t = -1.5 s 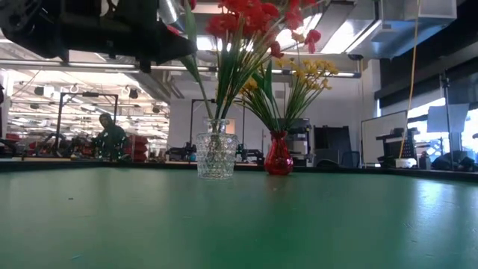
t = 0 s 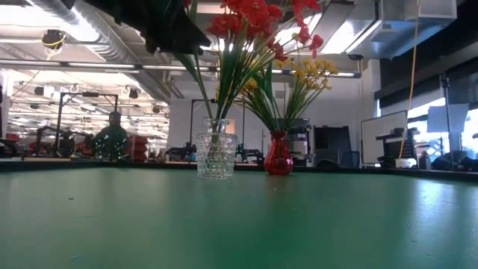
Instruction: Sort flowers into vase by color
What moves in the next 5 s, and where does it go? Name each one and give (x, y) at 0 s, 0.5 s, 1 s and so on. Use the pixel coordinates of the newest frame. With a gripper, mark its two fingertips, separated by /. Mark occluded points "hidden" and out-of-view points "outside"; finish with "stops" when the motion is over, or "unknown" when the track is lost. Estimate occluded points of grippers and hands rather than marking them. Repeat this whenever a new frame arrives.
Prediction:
red tulip with green stem: (193, 57) (193, 56) (196, 56) (201, 58) (212, 68) (212, 72) stops
clear glass vase: (217, 152) (217, 152) (217, 152) (229, 152) (233, 152) stops
bunch of red flowers: (249, 49) (249, 49) (246, 49) (251, 49) (260, 50) stops
robot's left gripper: (204, 51)/(210, 43) (193, 52)/(198, 45) (198, 70)/(199, 69) (207, 87)/(207, 86) (205, 69)/(209, 65) (173, 21)/(175, 10) (149, 0)/outside (151, 15)/(151, 10) (128, 28)/(128, 25) (130, 59)/(130, 59) (132, 65)/(132, 65)
robot's right gripper: outside outside outside outside outside outside outside (378, 10)/(377, 19) (378, 49)/(376, 54) (373, 68)/(372, 71) (371, 75)/(371, 77)

